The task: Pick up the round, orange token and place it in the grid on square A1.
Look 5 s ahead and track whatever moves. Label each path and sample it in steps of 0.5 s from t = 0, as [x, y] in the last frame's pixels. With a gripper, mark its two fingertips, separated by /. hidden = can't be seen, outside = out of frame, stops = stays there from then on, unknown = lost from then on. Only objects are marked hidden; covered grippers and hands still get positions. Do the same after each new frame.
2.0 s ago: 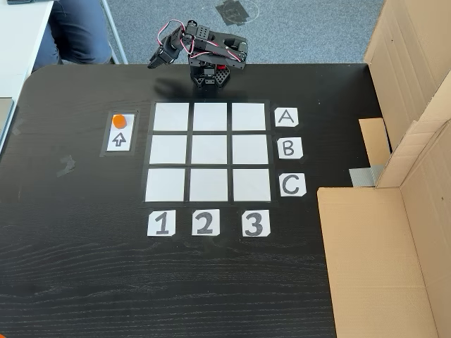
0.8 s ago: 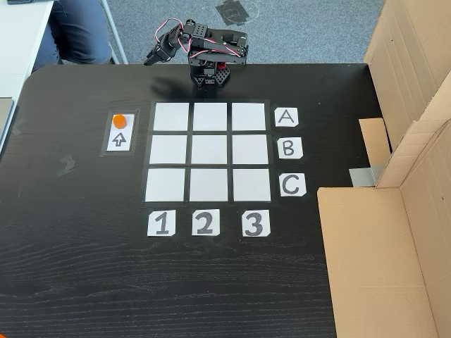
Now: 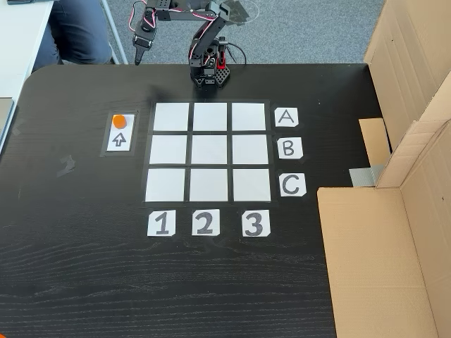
round orange token: [119, 121] [119, 121] [119, 121] [119, 121] [119, 121] [119, 121] [119, 121] [118, 122] [114, 112] [109, 94] [138, 84]
gripper: [139, 55]/[136, 64] [121, 66]/[119, 81] [108, 86]/[106, 103] [111, 102]/[112, 120] [118, 111]/[120, 129] [118, 114]/[120, 132] [120, 118]/[123, 133] [120, 119]/[122, 127] [119, 118]/[120, 126] [112, 92]/[113, 99] [142, 81]/[144, 88]

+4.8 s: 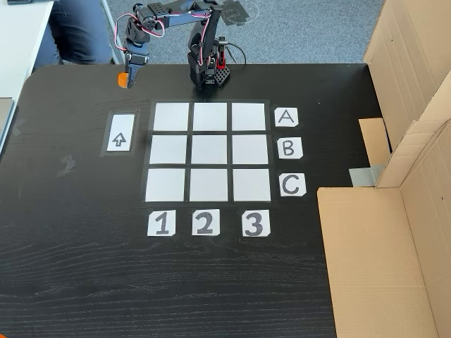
round orange token: [124, 80] [159, 90] [168, 104] [170, 111] stops
gripper: [128, 79]/[129, 86] [161, 89]/[164, 96] [168, 102]/[172, 108] [170, 109]/[175, 115] [171, 110]/[176, 116] [168, 109]/[179, 125] [141, 99]/[149, 116] [114, 52]/[113, 69] [126, 23]/[125, 26] [144, 46]/[144, 46] [152, 61]/[152, 61]

